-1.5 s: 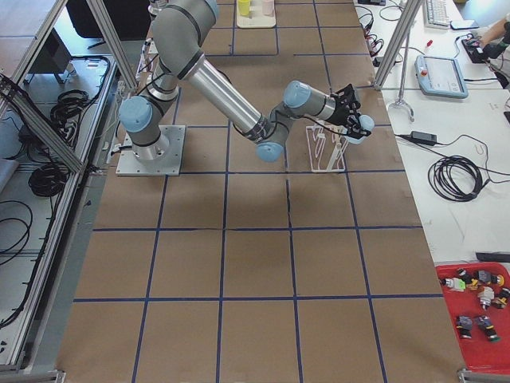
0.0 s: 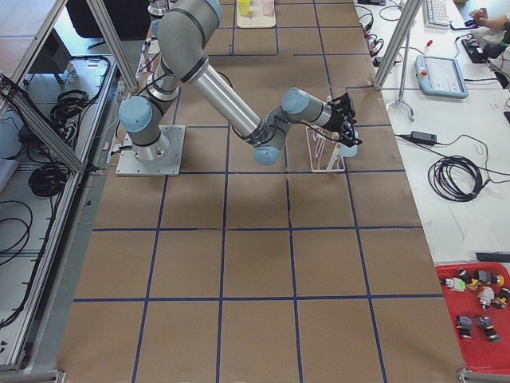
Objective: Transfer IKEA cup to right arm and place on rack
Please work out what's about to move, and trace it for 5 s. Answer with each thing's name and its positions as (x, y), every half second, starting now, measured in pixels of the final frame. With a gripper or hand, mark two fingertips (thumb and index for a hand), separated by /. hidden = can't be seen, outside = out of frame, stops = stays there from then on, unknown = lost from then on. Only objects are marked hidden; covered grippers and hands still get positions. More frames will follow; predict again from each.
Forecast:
human hand: (476, 20)/(470, 14) (473, 18)/(467, 14) (470, 17)/(464, 15) (467, 17)/(460, 16) (465, 17)/(457, 18) (464, 17)/(456, 17) (465, 16)/(458, 16) (466, 16)/(458, 14) (466, 17)/(459, 15) (467, 18)/(460, 15) (478, 28)/(475, 29)
robot's right gripper: (357, 123)/(361, 143) (361, 110)/(366, 130) (358, 75)/(365, 93) (337, 72)/(343, 92) (323, 65)/(328, 84) (304, 59)/(307, 76) (289, 42)/(292, 60) (283, 35)/(287, 52) (271, 42)/(274, 58) (267, 44)/(269, 60) (264, 45)/(266, 62)

